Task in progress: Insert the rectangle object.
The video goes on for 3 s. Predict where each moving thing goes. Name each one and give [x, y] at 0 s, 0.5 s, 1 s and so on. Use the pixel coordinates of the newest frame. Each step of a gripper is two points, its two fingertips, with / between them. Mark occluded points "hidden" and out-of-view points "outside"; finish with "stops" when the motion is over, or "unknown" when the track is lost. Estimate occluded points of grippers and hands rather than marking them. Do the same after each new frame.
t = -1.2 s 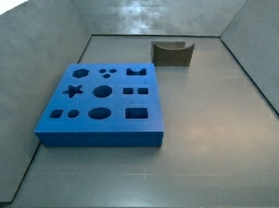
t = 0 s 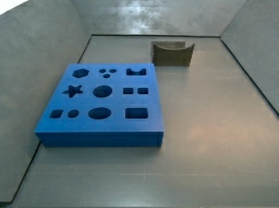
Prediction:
light blue rectangular peg: hidden [143, 3] [142, 19] [140, 44] [139, 70] [137, 86] [136, 92]
robot gripper: outside outside [149, 29]/[135, 21] [145, 47]/[136, 37] [140, 74]/[137, 63] [137, 89]/[137, 78] [135, 95]/[136, 83]

